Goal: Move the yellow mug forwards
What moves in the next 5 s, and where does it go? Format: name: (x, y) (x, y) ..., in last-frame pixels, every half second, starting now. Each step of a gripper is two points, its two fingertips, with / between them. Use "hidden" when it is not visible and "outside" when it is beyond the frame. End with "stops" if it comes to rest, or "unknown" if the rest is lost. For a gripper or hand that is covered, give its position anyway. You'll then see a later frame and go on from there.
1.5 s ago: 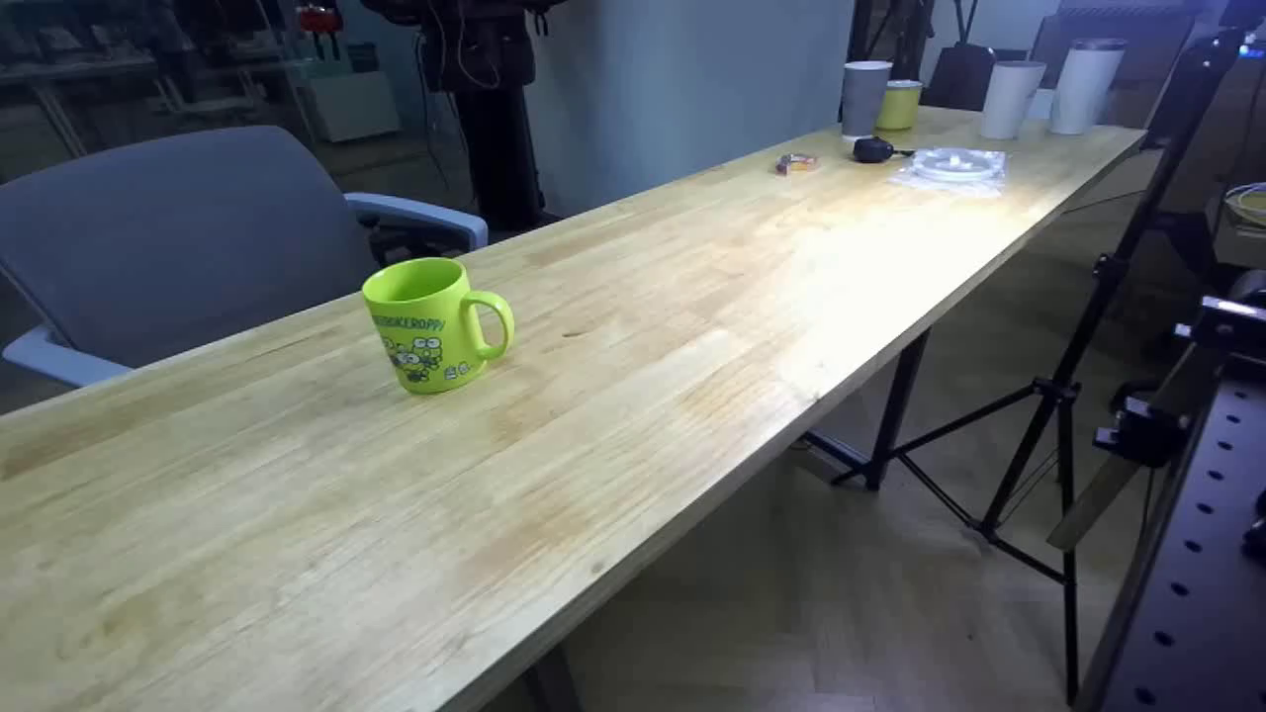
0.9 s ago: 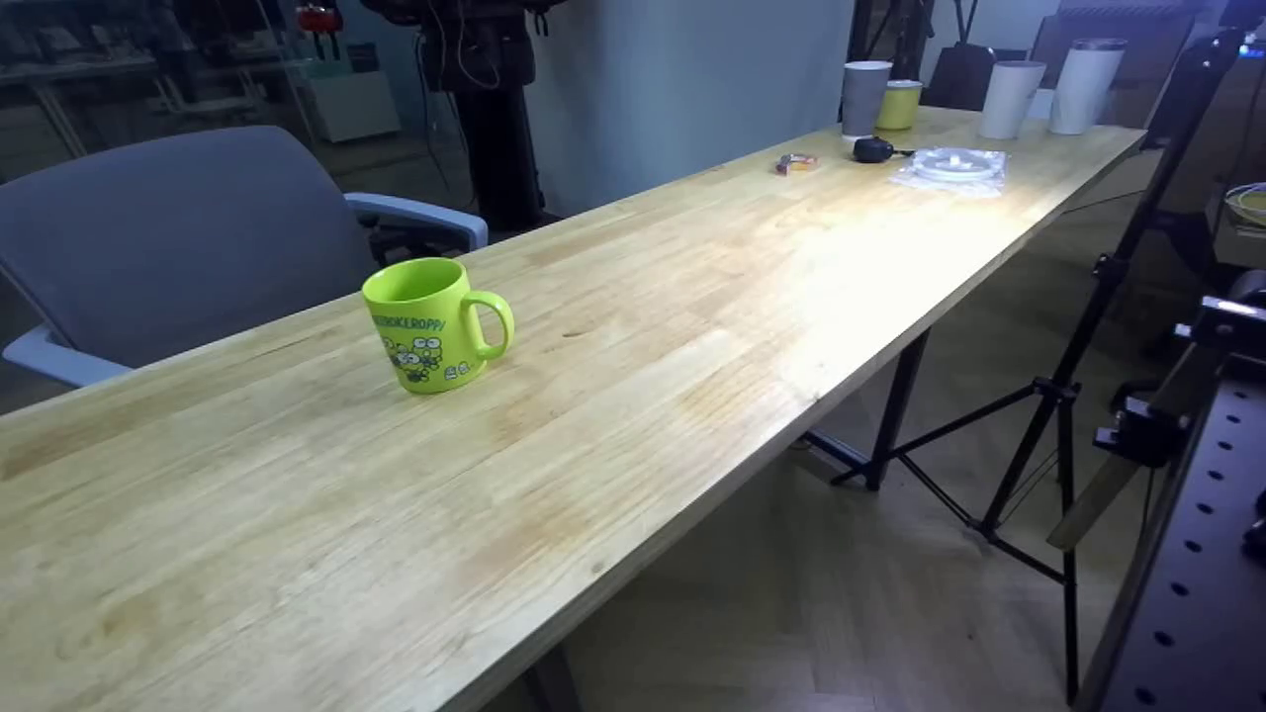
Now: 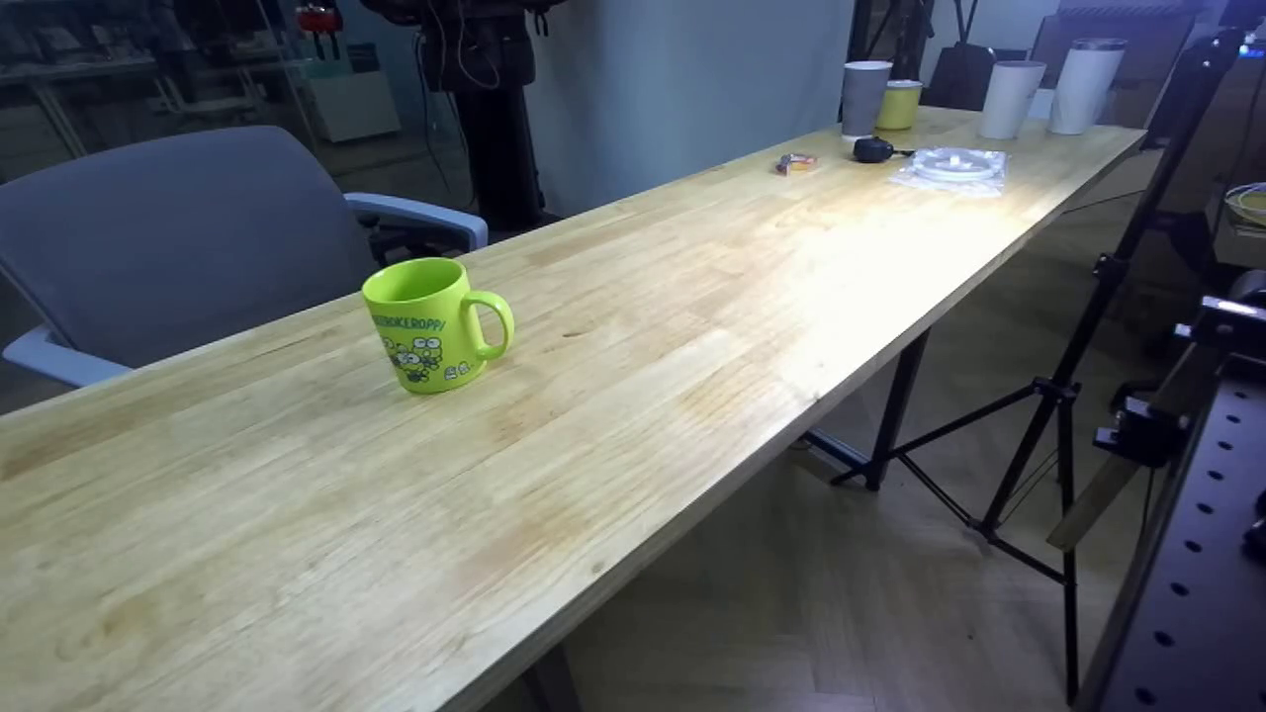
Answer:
gripper: outside outside outside (679, 0)/outside (675, 16)/(598, 17) (675, 18)/(598, 19) (642, 68)/(568, 82) (603, 120)/(533, 147) (548, 157)/(477, 187) (511, 177)/(438, 209) (492, 193)/(418, 226)

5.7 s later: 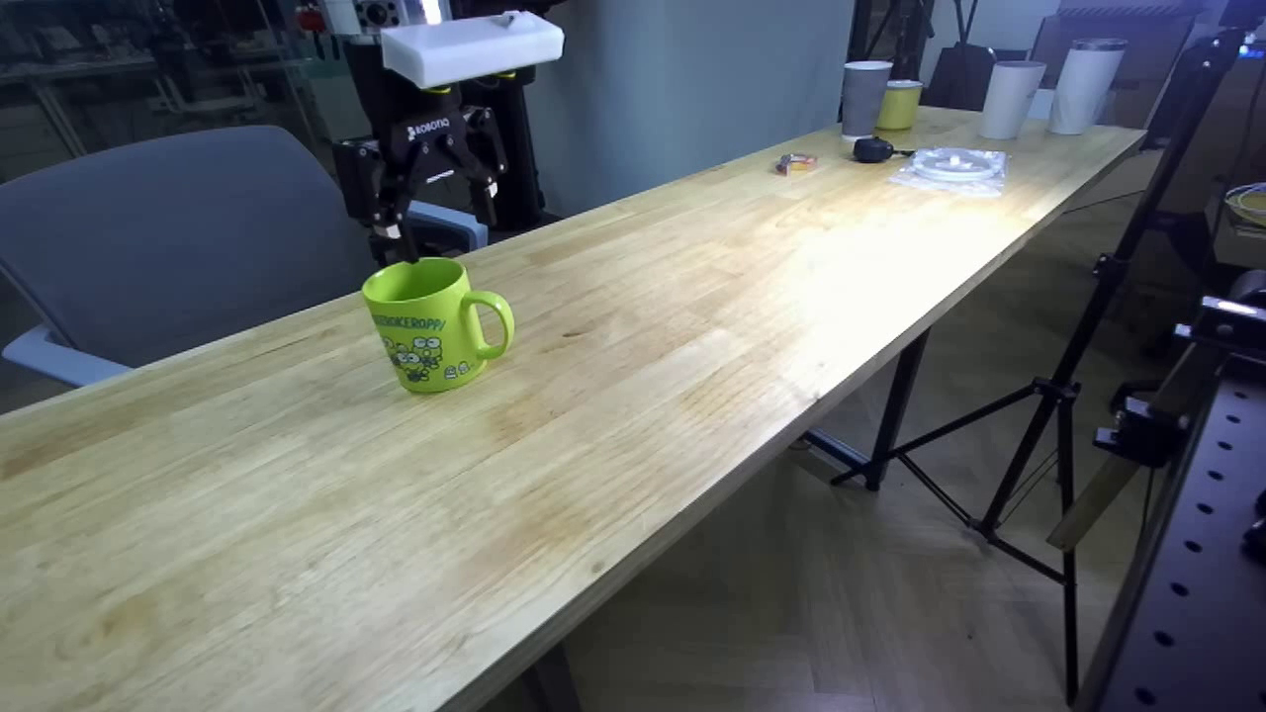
yellow-green cartoon mug: (431, 324) (431, 324) (431, 324) (441, 315) (450, 298) (453, 279) (450, 259) (456, 236) (513, 216) (555, 210) (564, 225)
gripper: (484, 227)/(414, 261) (481, 243)/(412, 279) (492, 255)/(430, 289) (486, 273)/(458, 289) (491, 274)/(484, 278) (503, 260)/(497, 264) (479, 228)/(472, 232) (477, 212)/(470, 215) (544, 188)/(538, 191) (586, 185)/(580, 188) (593, 193)/(586, 196)

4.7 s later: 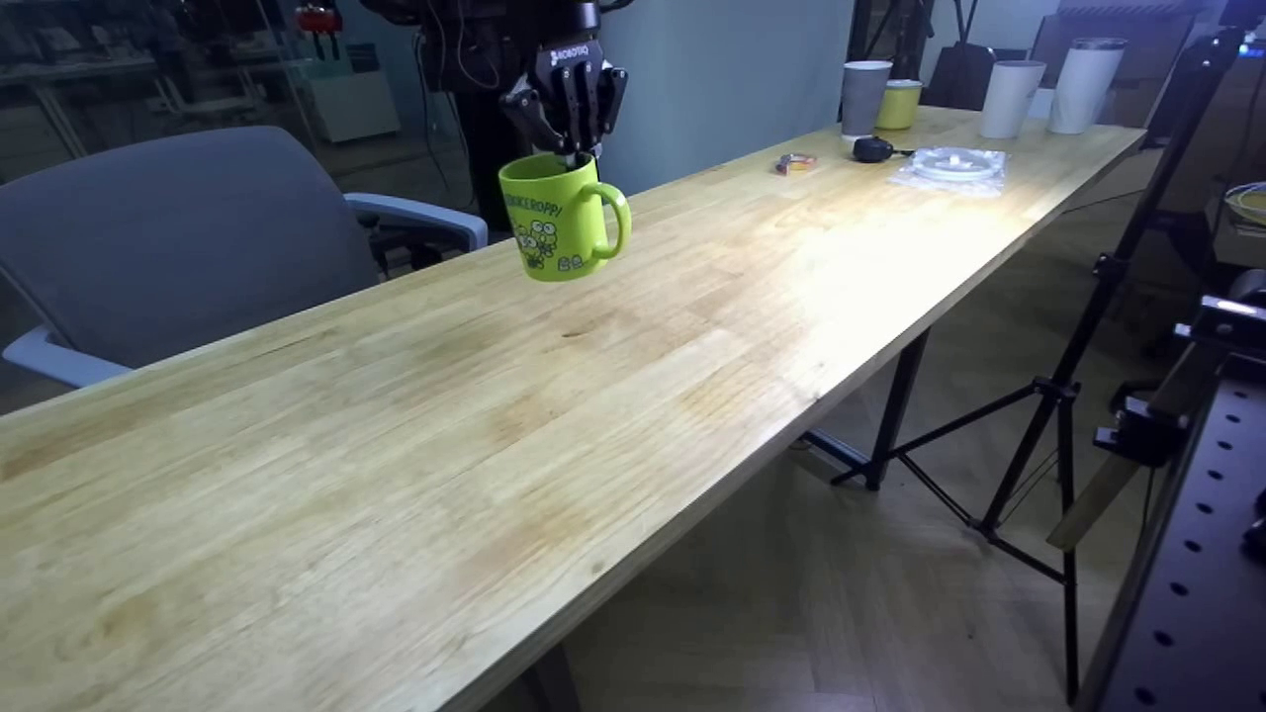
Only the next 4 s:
yellow-green cartoon mug: (560, 216) (567, 234) (591, 280) (614, 319) (630, 344) (638, 351) (644, 348) stops
gripper: (589, 188)/(583, 191) (600, 200)/(593, 203) (624, 244)/(617, 248) (643, 277)/(636, 282) (661, 304)/(655, 308) (665, 309)/(659, 313) (670, 308)/(663, 313) (685, 299)/(665, 313) (694, 256)/(644, 292)

